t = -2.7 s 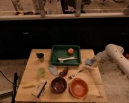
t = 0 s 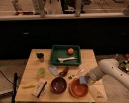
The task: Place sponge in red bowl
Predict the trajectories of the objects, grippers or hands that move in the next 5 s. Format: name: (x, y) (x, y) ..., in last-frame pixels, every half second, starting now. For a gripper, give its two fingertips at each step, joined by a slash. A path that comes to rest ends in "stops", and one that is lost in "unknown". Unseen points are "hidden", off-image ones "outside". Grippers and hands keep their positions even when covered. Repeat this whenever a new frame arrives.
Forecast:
blue sponge: (84, 80) (84, 82) (84, 83) (83, 84) (83, 86) (83, 87) (83, 87) (82, 88) (81, 88) (80, 88) (78, 88)
robot's right gripper: (87, 81)/(86, 81) (86, 84)/(86, 83) (86, 86)/(86, 85) (86, 87)/(85, 86) (86, 88)/(85, 86) (85, 89)/(85, 86) (85, 89)/(84, 86) (85, 88)/(84, 87) (84, 88)/(83, 87) (82, 87)/(81, 87) (80, 88)/(80, 87)

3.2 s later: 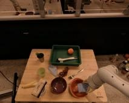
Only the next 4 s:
blue sponge: (83, 88) (82, 88) (81, 88) (79, 87) (78, 88) (78, 87) (77, 86) (78, 86) (78, 88)
robot's right gripper: (86, 90)/(85, 87) (84, 89)/(84, 88) (83, 88)/(82, 87) (81, 88)/(80, 87) (80, 89)/(79, 88) (80, 88)/(79, 87) (82, 90)/(75, 84) (86, 92)/(73, 81) (86, 91)/(73, 81)

